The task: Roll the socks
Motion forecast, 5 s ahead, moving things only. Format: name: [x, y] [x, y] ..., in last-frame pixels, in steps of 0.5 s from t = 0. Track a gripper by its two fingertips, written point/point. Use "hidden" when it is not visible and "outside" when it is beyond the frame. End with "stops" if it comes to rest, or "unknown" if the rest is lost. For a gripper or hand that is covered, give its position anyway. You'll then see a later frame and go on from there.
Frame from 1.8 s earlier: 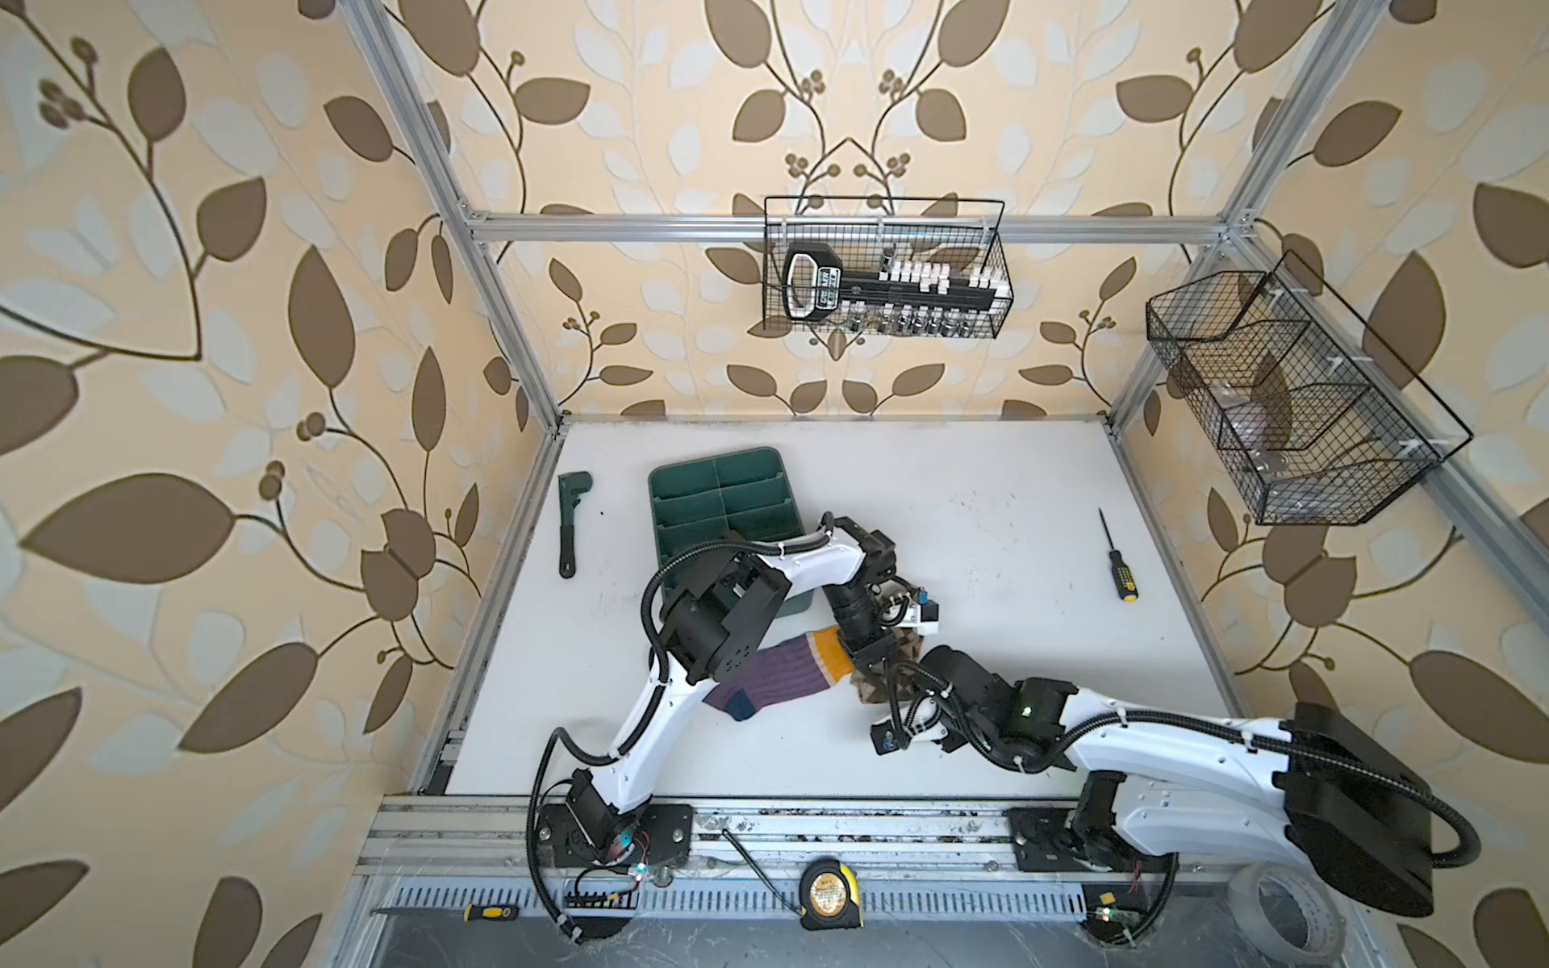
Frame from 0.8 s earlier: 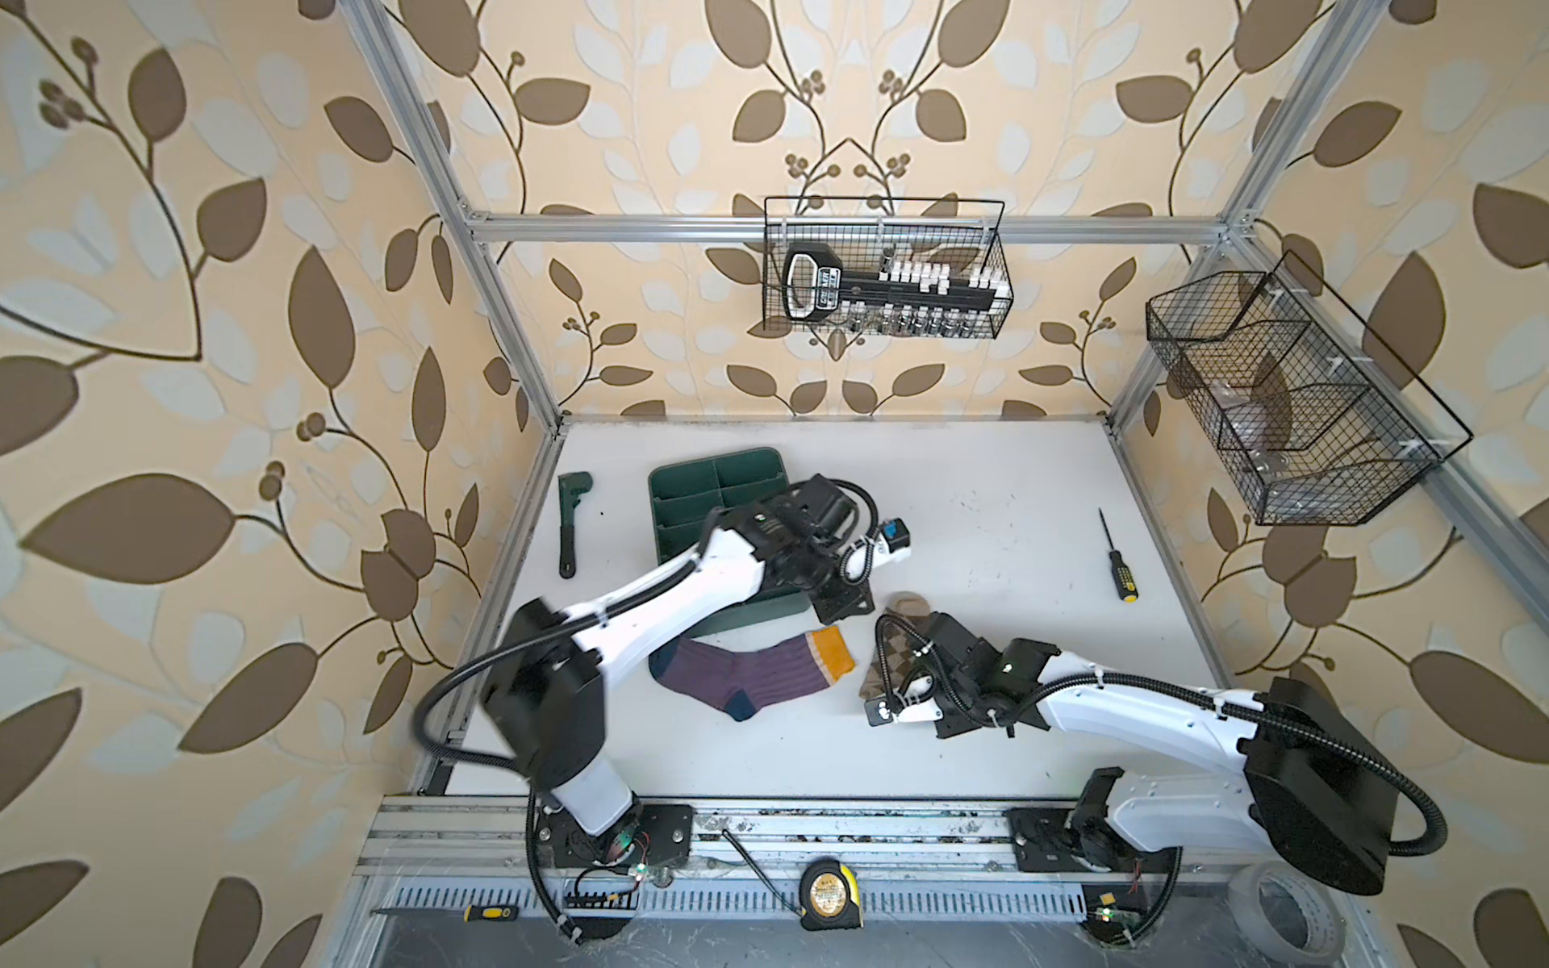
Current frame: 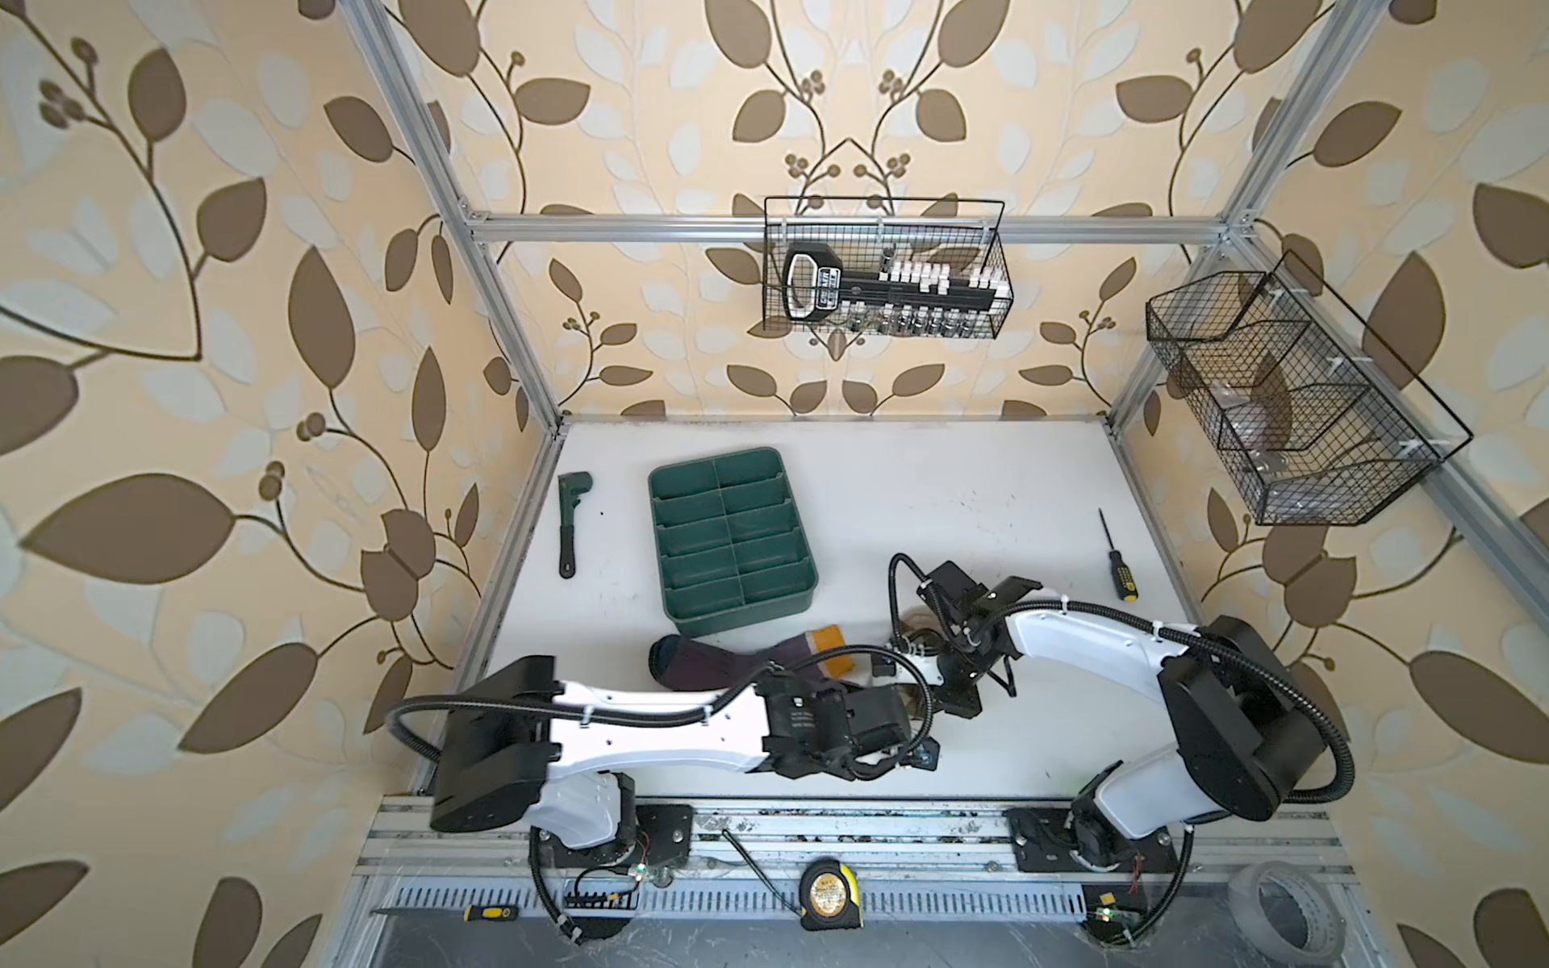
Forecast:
brown argyle sock: [913, 670] [917, 666] [919, 665] [925, 667] [920, 679] [915, 687] [915, 687] [913, 683] [910, 680] [902, 681] [886, 694]
left gripper: [886, 697]/[913, 699] [896, 691]/[923, 693] [904, 688]/[930, 690] [911, 693]/[934, 684] [911, 696]/[930, 691] [908, 694]/[924, 694] [907, 692]/[922, 689] [903, 689]/[918, 687] [897, 687]/[912, 684] [885, 678]/[906, 669] [813, 651]/[852, 623]
right gripper: [920, 663]/[934, 649] [922, 659]/[936, 645] [922, 658]/[937, 644] [941, 652]/[954, 638] [1014, 605]/[1011, 566] [1040, 597]/[1025, 541] [932, 682]/[951, 660] [906, 675]/[925, 656] [895, 670]/[915, 650] [890, 664]/[912, 645] [886, 678]/[906, 656]

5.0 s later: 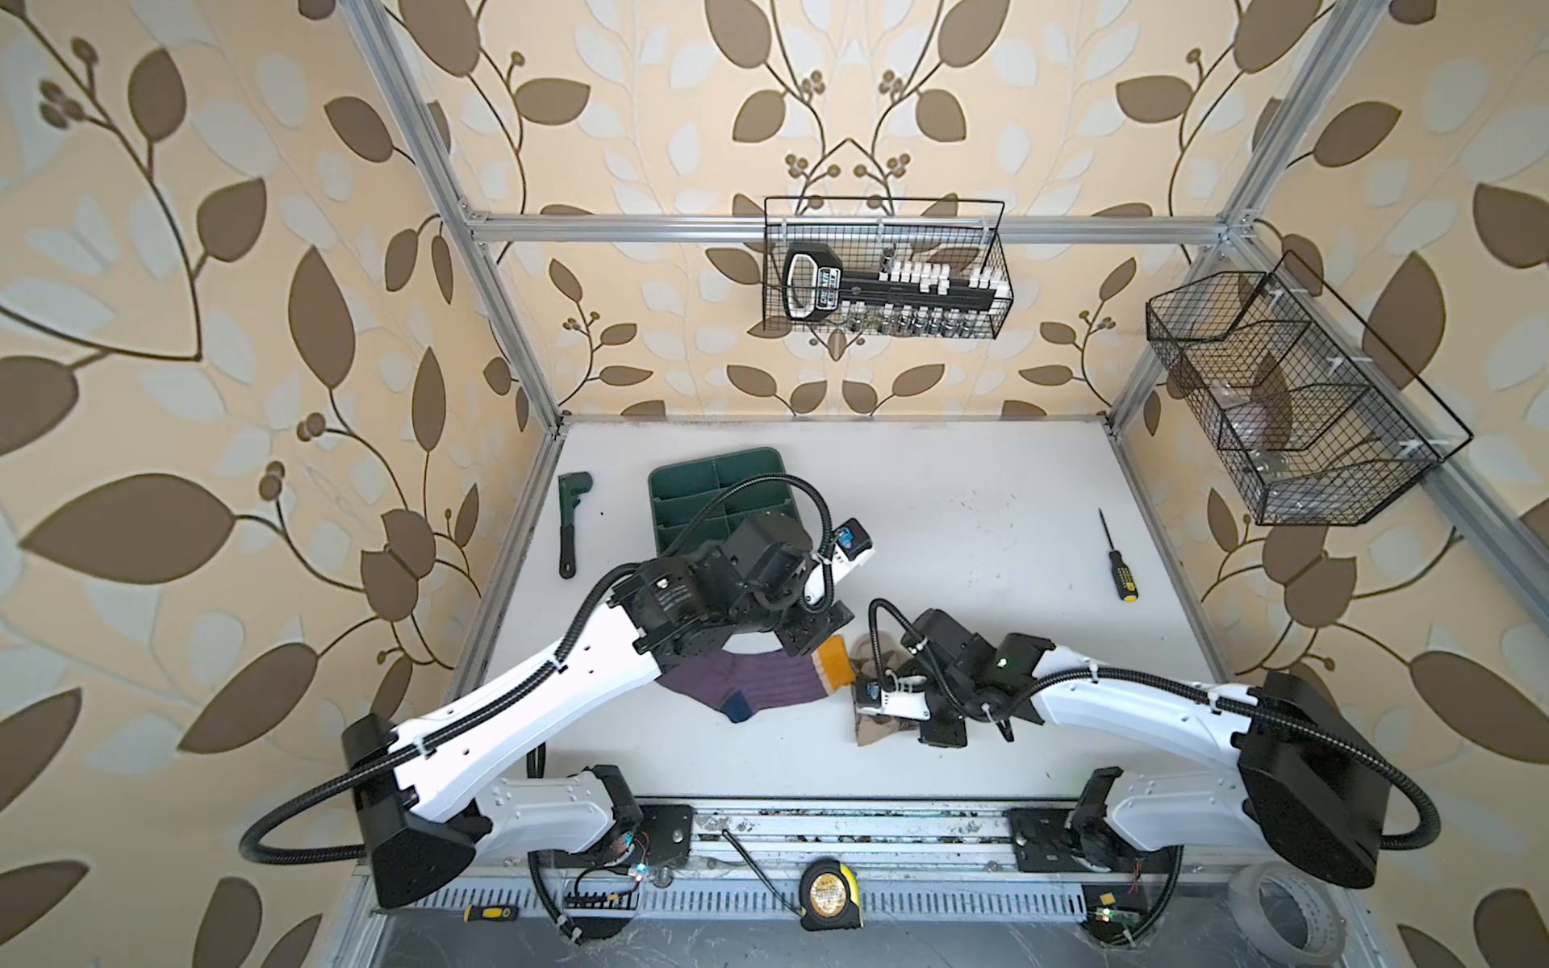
left gripper: [811, 649]/[849, 620] [844, 682]/[879, 672] [867, 694]/[898, 697] [876, 692]/[905, 697] [880, 714]/[907, 712] [873, 728]/[895, 720] [876, 714]/[892, 707] [869, 706]/[883, 701] [867, 704]/[881, 699] [865, 690]/[881, 682] [856, 662]/[873, 648]
right gripper: [886, 678]/[905, 656] [894, 678]/[913, 662] [897, 676]/[916, 664] [897, 676]/[916, 664] [915, 667]/[930, 650] [959, 632]/[974, 610] [958, 653]/[979, 629] [899, 693]/[917, 673] [879, 698]/[896, 679] stops

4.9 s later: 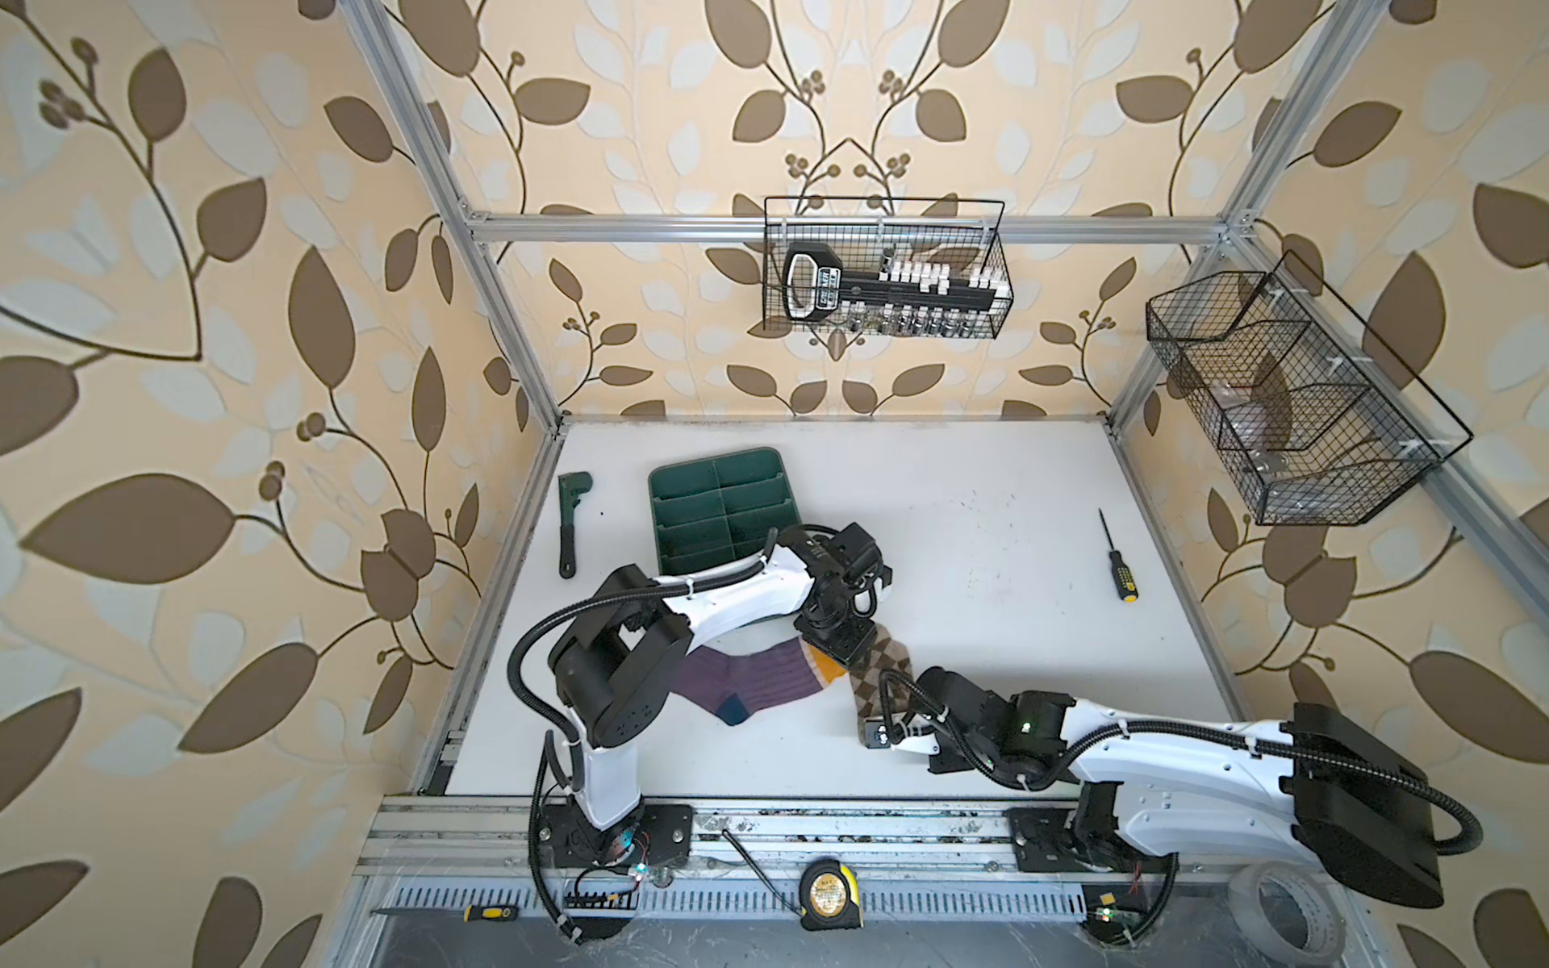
brown argyle sock: [881, 678] [889, 681] [893, 687] [903, 699] [907, 715] [909, 710] [911, 699] stops
left gripper: [852, 663]/[869, 649] [882, 657]/[898, 646] [905, 652]/[920, 642] [906, 643]/[926, 630] [832, 589]/[869, 559] [844, 635]/[880, 621] [878, 692]/[909, 697] [900, 688]/[927, 687] [911, 705]/[932, 698] [911, 709]/[928, 702] [908, 695]/[924, 689]
right gripper: [879, 695]/[895, 675] [885, 696]/[902, 677] [888, 697]/[905, 678] [906, 680]/[925, 660] [918, 691]/[937, 673] [923, 688]/[941, 673] [927, 682]/[944, 667] [935, 673]/[951, 659] [963, 630]/[983, 612] [1002, 595]/[1031, 572] [960, 660]/[987, 633]

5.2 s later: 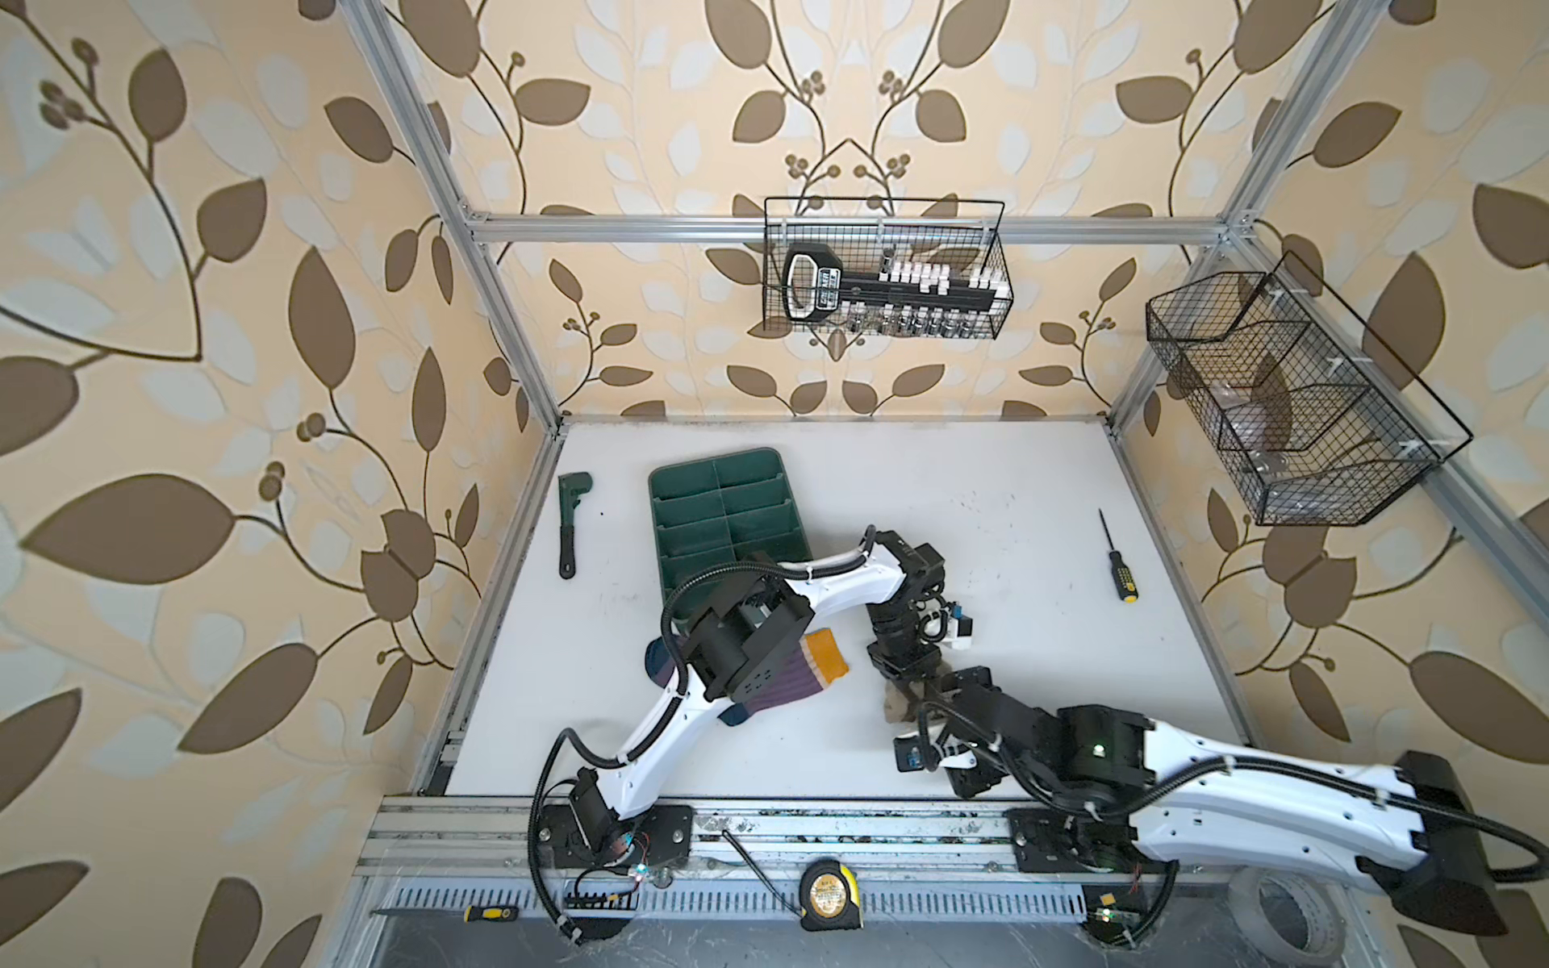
left gripper: [905, 690]/[920, 685] [895, 682]/[910, 678] [888, 678]/[903, 673] [873, 672]/[890, 664] [832, 655]/[865, 634] [826, 692]/[863, 677] [844, 716]/[881, 725] [868, 706]/[901, 710] [889, 712]/[915, 709] [892, 720]/[912, 713] [891, 702]/[907, 695]
right gripper: [922, 704]/[946, 675] [900, 685]/[922, 665] [883, 675]/[905, 658] [880, 669]/[902, 651] [888, 672]/[909, 653] [899, 679]/[920, 662] [908, 682]/[927, 668] [919, 682]/[937, 668] [936, 680]/[950, 661] [949, 683]/[960, 651] [949, 696]/[962, 651]

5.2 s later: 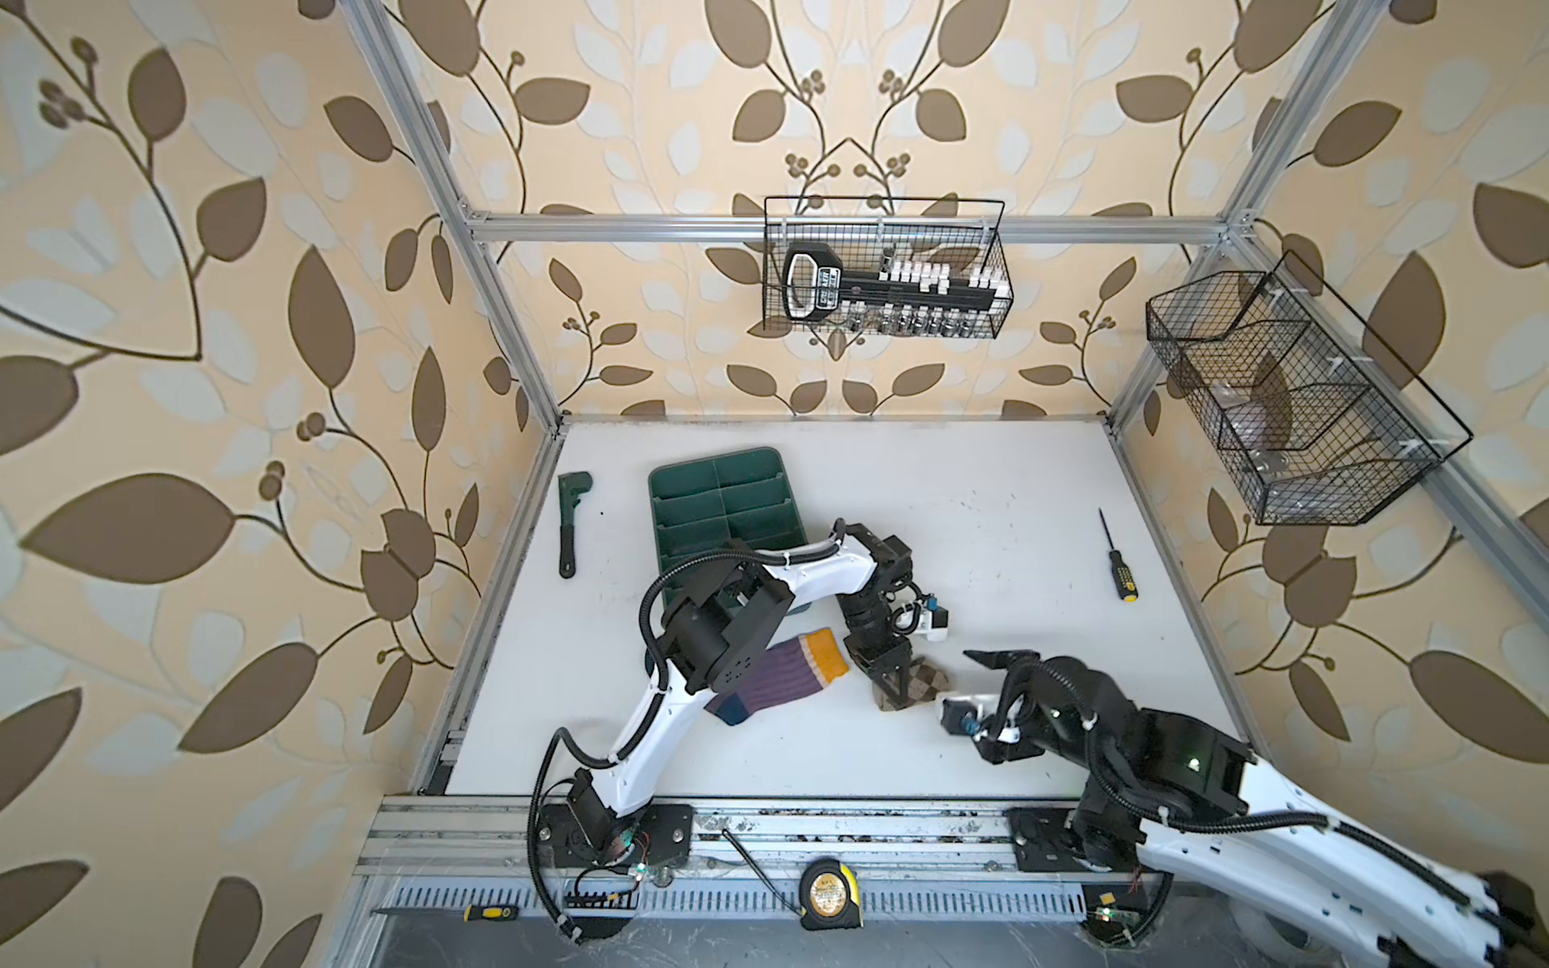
brown argyle sock: [905, 678] [895, 675] [891, 675] [896, 677] [900, 683] [893, 690] [894, 691] [906, 695] [927, 709] [897, 679] [874, 629]
left gripper: [891, 695]/[905, 687] [879, 682]/[893, 675] [870, 677]/[886, 668] [837, 659]/[865, 640] [805, 650]/[847, 627] [846, 691]/[881, 688] [868, 696]/[900, 698] [883, 699]/[912, 697] [900, 724]/[922, 709] [869, 694]/[898, 679] [848, 643]/[876, 622]
right gripper: [949, 702]/[963, 651] [886, 680]/[908, 661] [871, 671]/[893, 654] [875, 673]/[897, 655] [886, 674]/[907, 656] [897, 677]/[917, 662] [902, 678]/[921, 663] [921, 674]/[939, 657] [966, 665]/[980, 641] [992, 649]/[1014, 624] [990, 661]/[1020, 632]

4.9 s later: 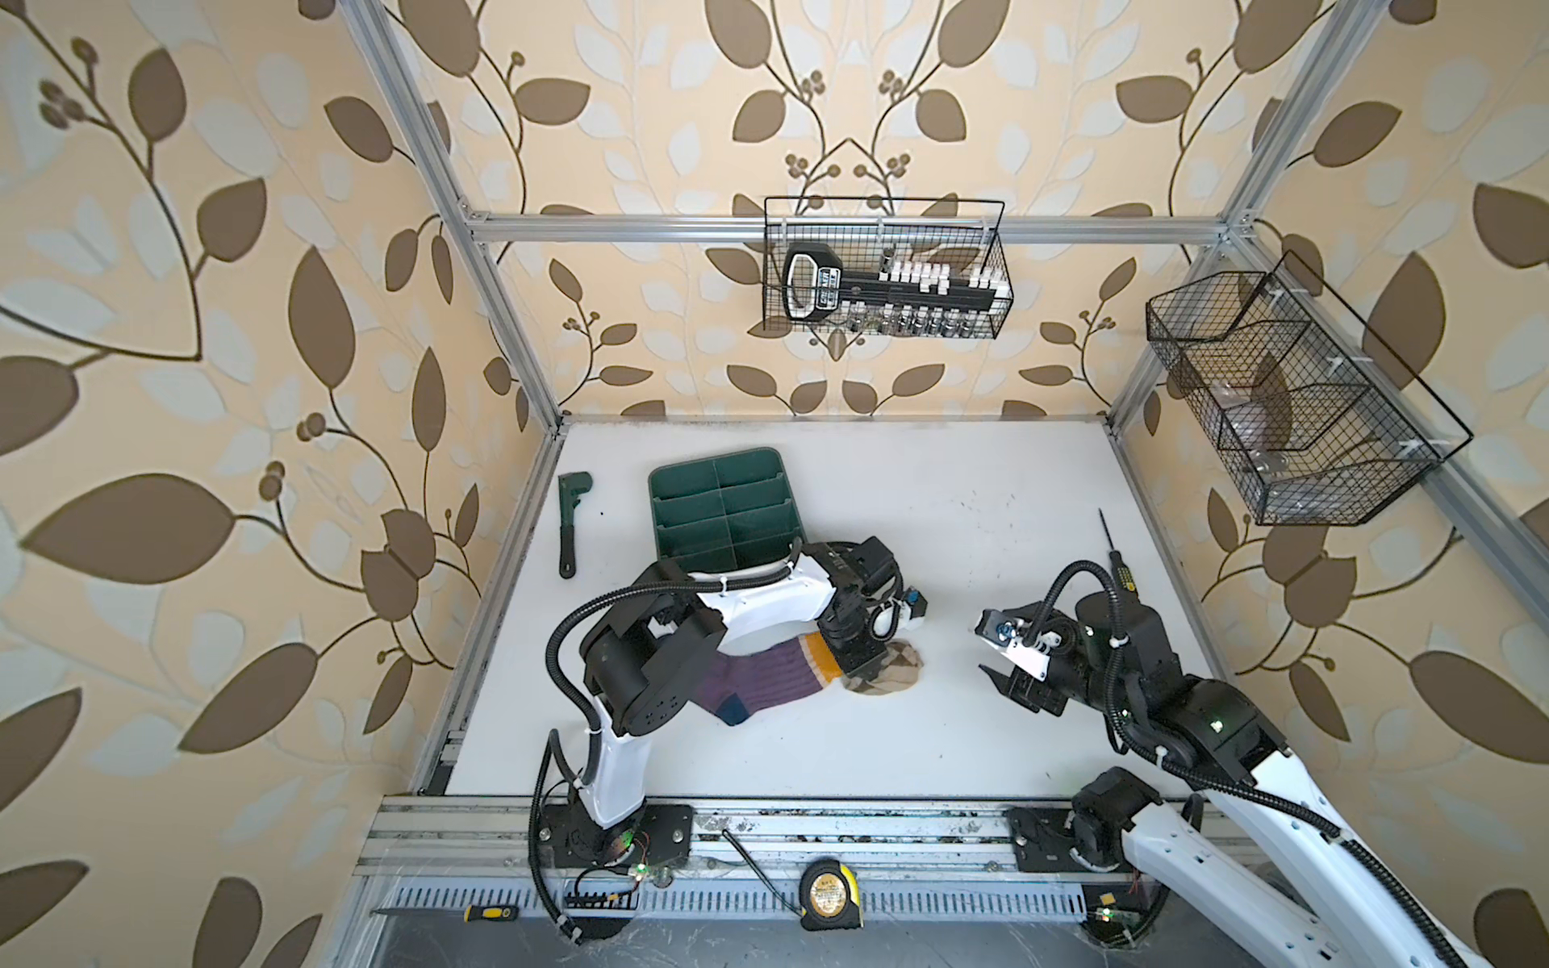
brown argyle sock: [883, 665] [830, 517] [767, 501] hidden [765, 497] [782, 501] stops
green divided tray: [731, 537] [731, 537] [731, 537] [731, 537] [733, 538] [747, 548] [753, 552] [750, 560] stops
left gripper: [859, 673]/[886, 653] [801, 546]/[832, 524] [750, 520]/[774, 506] [748, 503]/[768, 490] [750, 514]/[773, 502] [762, 518]/[781, 510] [767, 520]/[784, 513] [760, 528]/[778, 520] stops
right gripper: [980, 668]/[1004, 641] [1011, 644]/[1056, 606] [975, 657]/[1002, 623] [956, 663]/[982, 627] stops

